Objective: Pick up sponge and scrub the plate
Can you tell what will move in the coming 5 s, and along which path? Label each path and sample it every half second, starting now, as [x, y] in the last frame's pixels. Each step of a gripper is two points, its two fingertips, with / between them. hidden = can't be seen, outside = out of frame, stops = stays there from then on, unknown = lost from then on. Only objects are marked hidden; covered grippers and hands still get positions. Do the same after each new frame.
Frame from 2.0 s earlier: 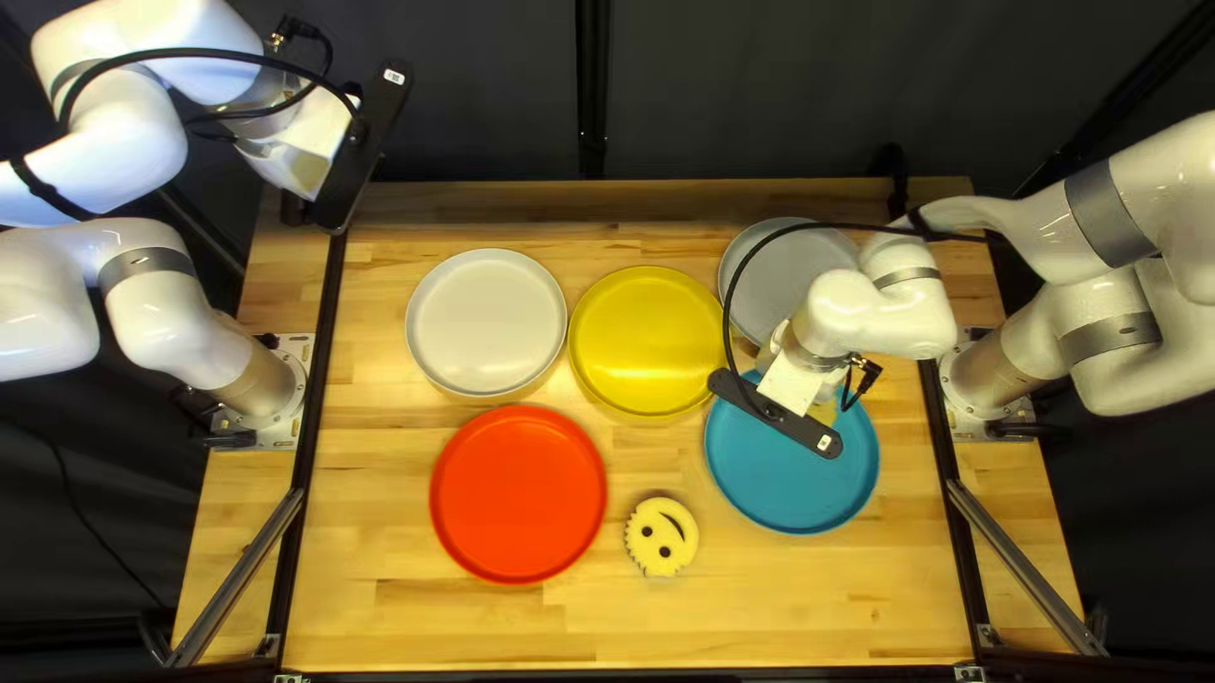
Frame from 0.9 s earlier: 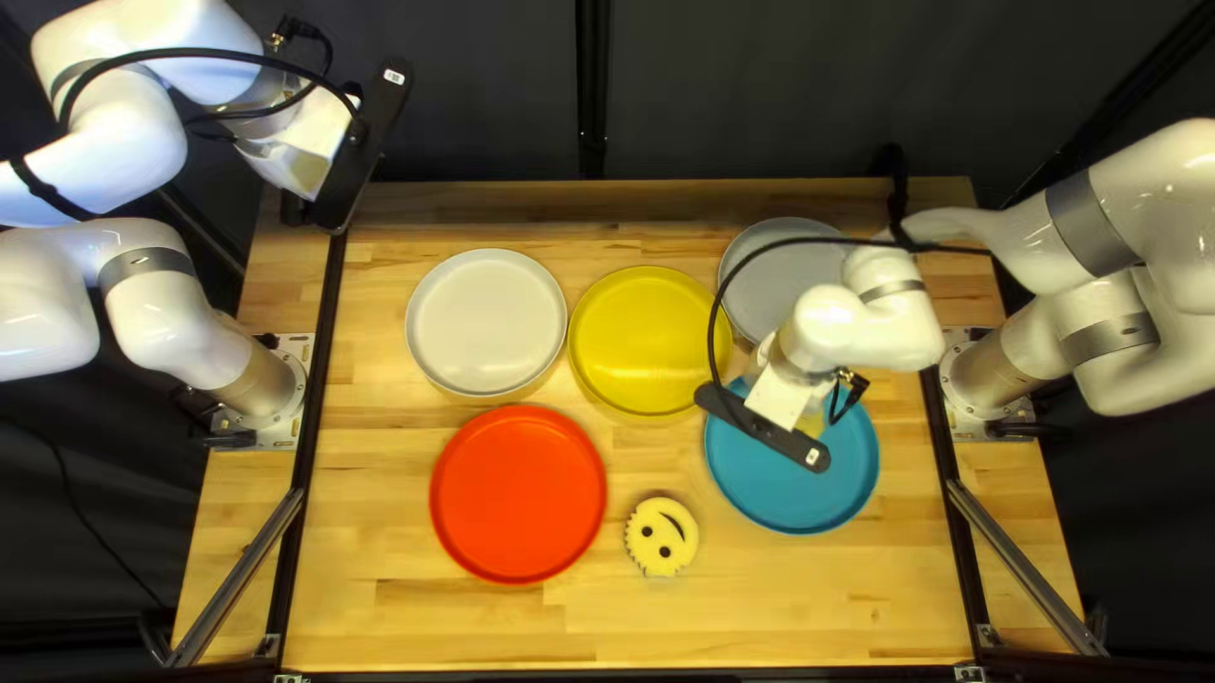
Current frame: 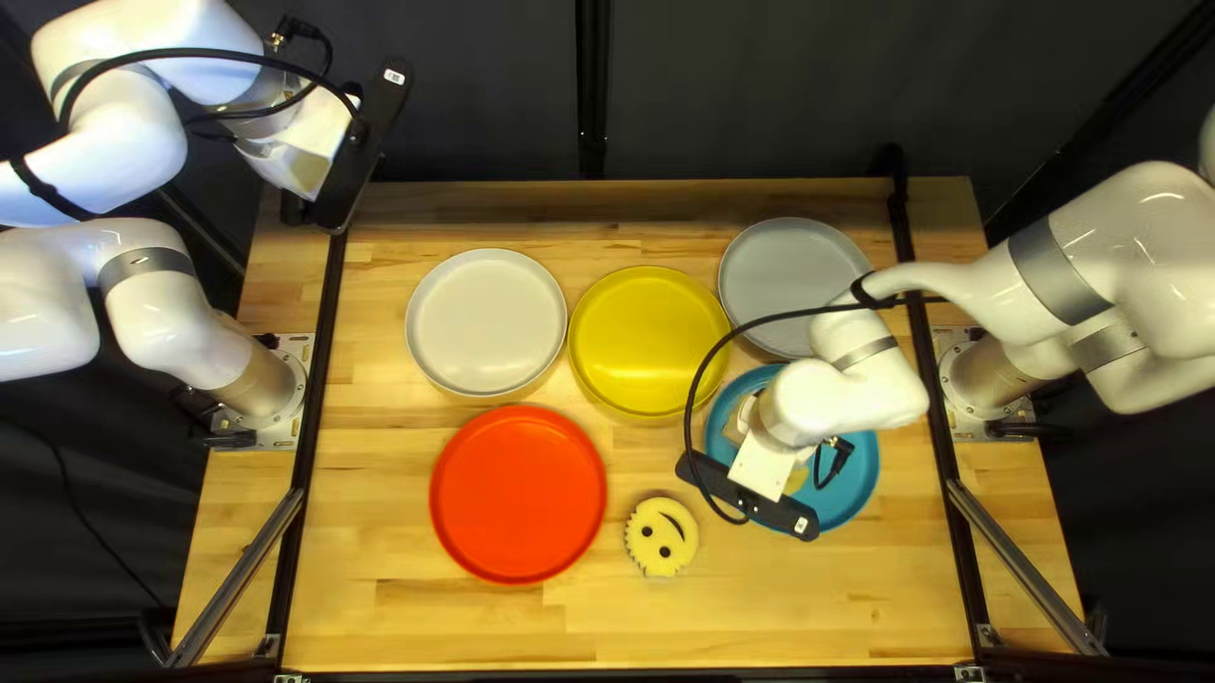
yellow and teal smiley sponge: [777, 467] [772, 454] [767, 442] [762, 429] [767, 444] [774, 460] [778, 469] [780, 474] [782, 479] [782, 471] [782, 459]
robot's right gripper: [754, 447]/[754, 447] [757, 395]/[757, 395] [742, 442]/[742, 442] [739, 414]/[739, 414] [762, 404]/[762, 404] [753, 458]/[753, 458] [764, 411]/[764, 411] [776, 403]/[776, 403] [755, 458]/[755, 458] [789, 468]/[789, 468] [758, 434]/[758, 434]

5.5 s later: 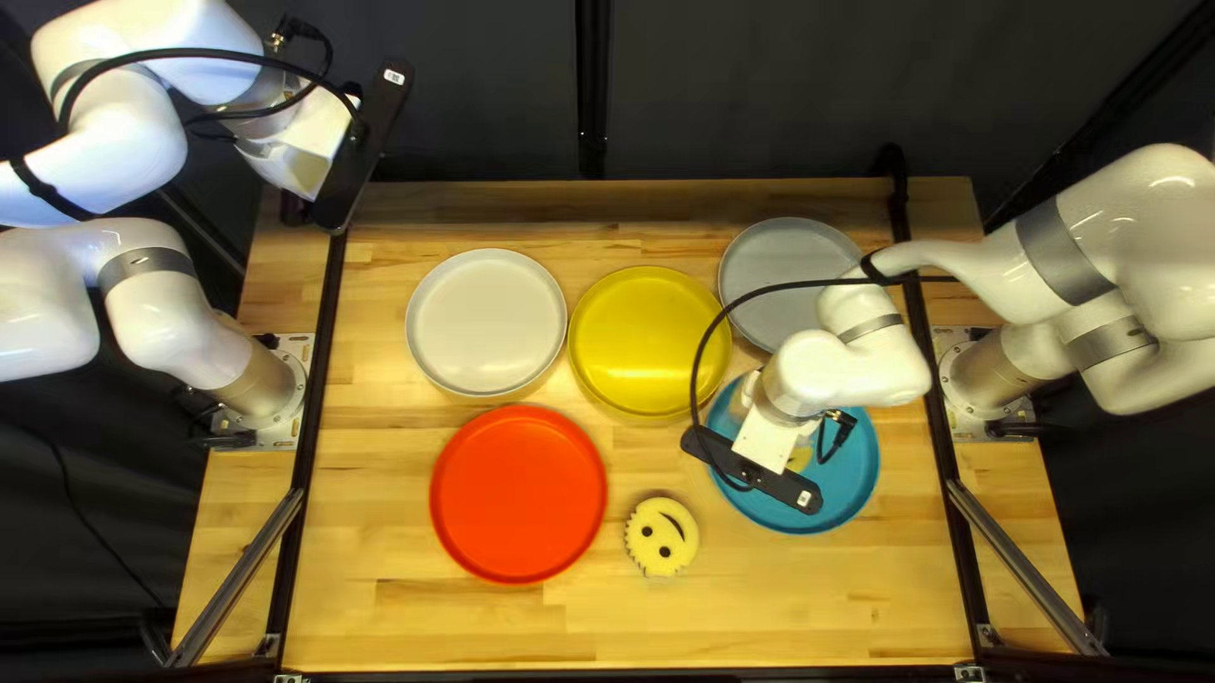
yellow and teal smiley sponge: [782, 446] [774, 436] [777, 428] [816, 425] [808, 418] [801, 412] [791, 422] [782, 432] [808, 433] stops
robot's right gripper: [760, 428]/[760, 428] [792, 431]/[792, 431] [741, 409]/[741, 409] [800, 414]/[800, 414] [776, 402]/[776, 402] [784, 399]/[784, 399] [808, 408]/[808, 408] [759, 412]/[759, 412] [795, 441]/[795, 441] [787, 408]/[787, 408] [780, 414]/[780, 414]

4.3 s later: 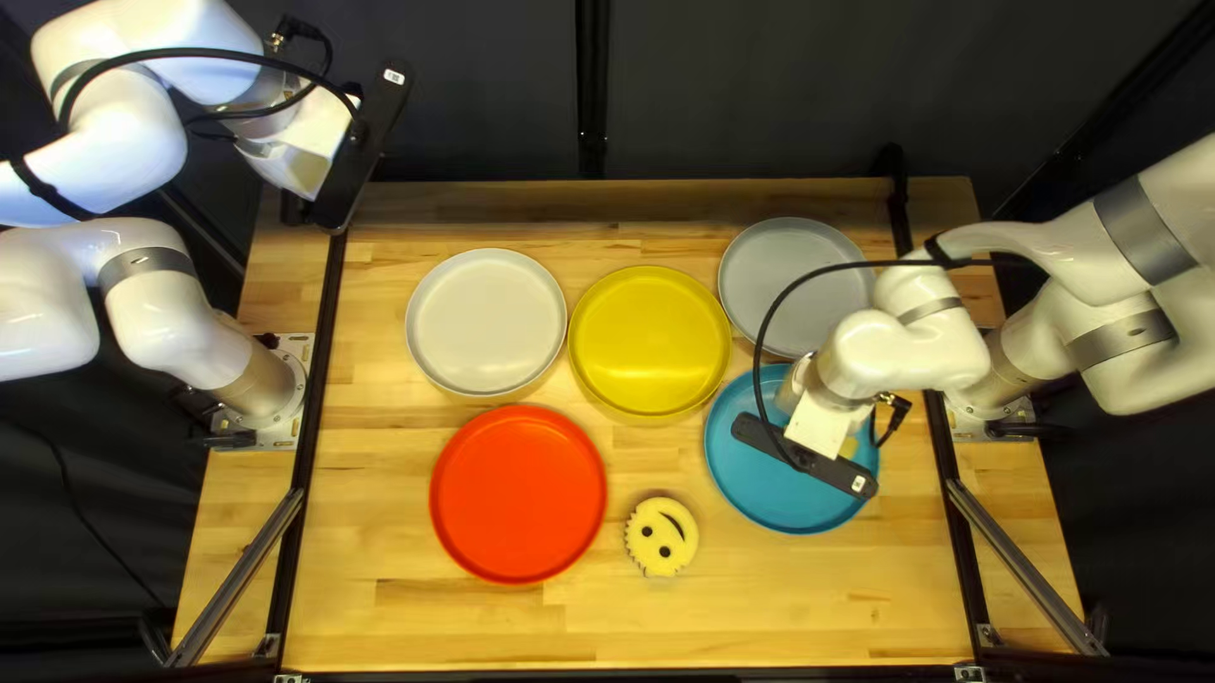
yellow and teal smiley sponge: [830, 433] [799, 422] [839, 438] [790, 444] [755, 379] [709, 291] [689, 238] [680, 218] stops
robot's right gripper: [805, 420]/[805, 420] [765, 406]/[765, 406] [811, 425]/[811, 425] [765, 432]/[765, 432] [728, 360]/[728, 360] [694, 261]/[694, 261] [674, 210]/[674, 210] [705, 199]/[657, 176] [791, 187]/[744, 159] [907, 159]/[859, 121] [936, 158]/[887, 116]

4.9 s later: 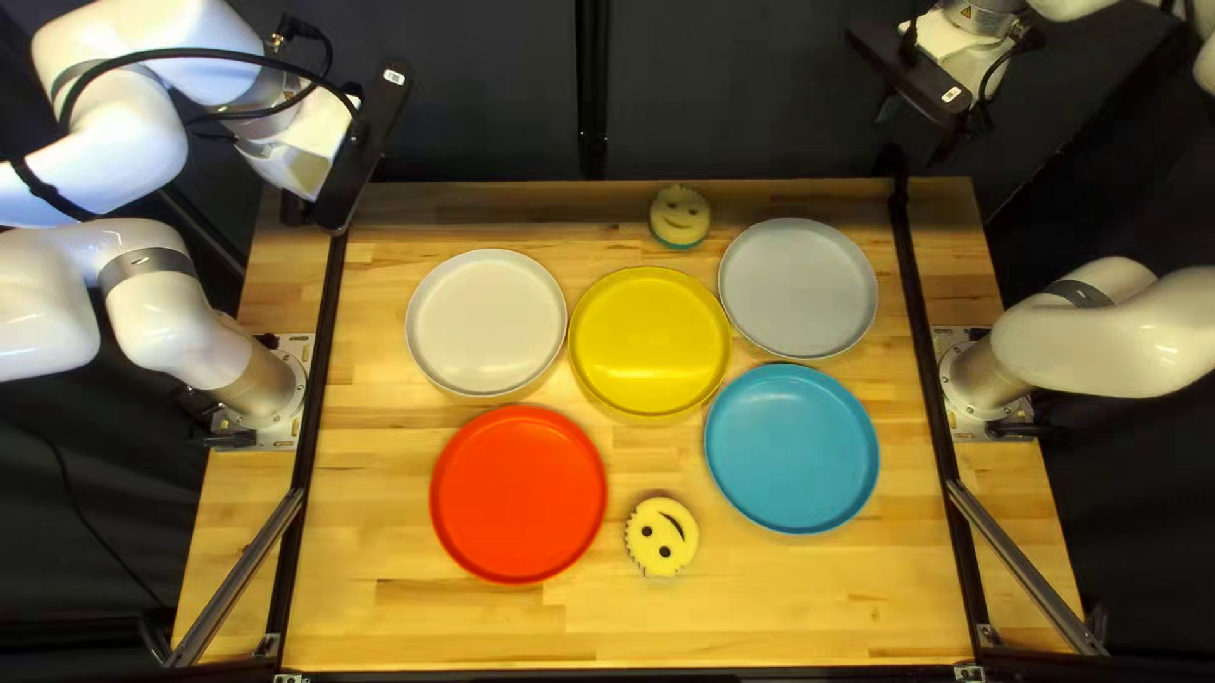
robot's left gripper: [370, 152]/[337, 219] [370, 152]/[337, 219] [414, 197]/[380, 265] [501, 286]/[461, 351] [516, 304]/[476, 367] [579, 387]/[536, 447] [591, 406]/[548, 465] [633, 482]/[588, 539] [654, 528]/[606, 579] [659, 522]/[612, 570] [656, 527]/[617, 566]

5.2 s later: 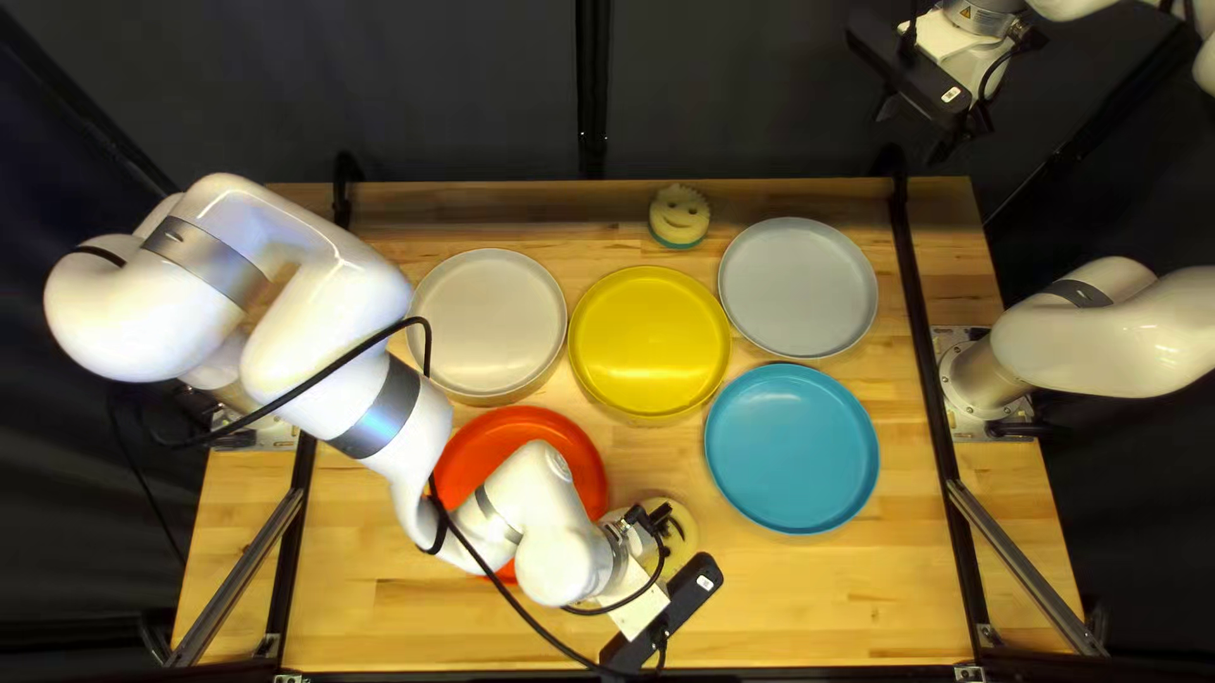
yellow smiley sponge: [661, 535] [655, 520] [638, 507] [650, 532] [649, 533] [649, 533] [649, 533] [650, 531] [651, 520] [636, 476] [623, 411]
robot's left gripper: [638, 547]/[638, 547] [635, 546]/[635, 546] [607, 497]/[607, 497] [618, 452]/[573, 506] [639, 505]/[592, 556] [656, 525]/[609, 573] [652, 522]/[607, 570] [631, 546]/[631, 546] [629, 543]/[629, 543] [617, 509]/[617, 509] [597, 419]/[597, 419]

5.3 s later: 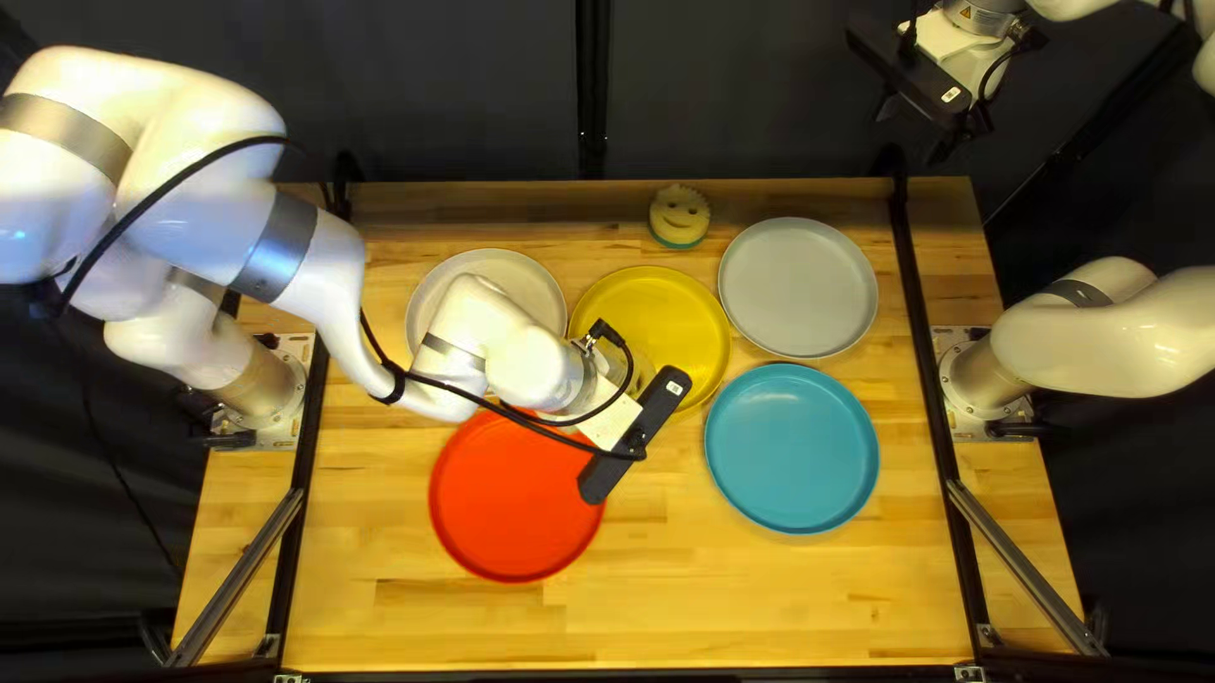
yellow smiley sponge: [619, 376] [622, 376] [627, 370] [643, 359] [637, 356] [645, 353] [644, 349] [614, 342] [650, 326] [634, 314] [630, 300]
robot's left gripper: [599, 396]/[599, 396] [606, 396]/[606, 396] [610, 400]/[610, 400] [629, 381]/[629, 381] [615, 382]/[615, 382] [634, 378]/[634, 378] [642, 372]/[642, 372] [602, 365]/[602, 365] [642, 353]/[642, 353] [632, 340]/[632, 340] [612, 321]/[612, 321]

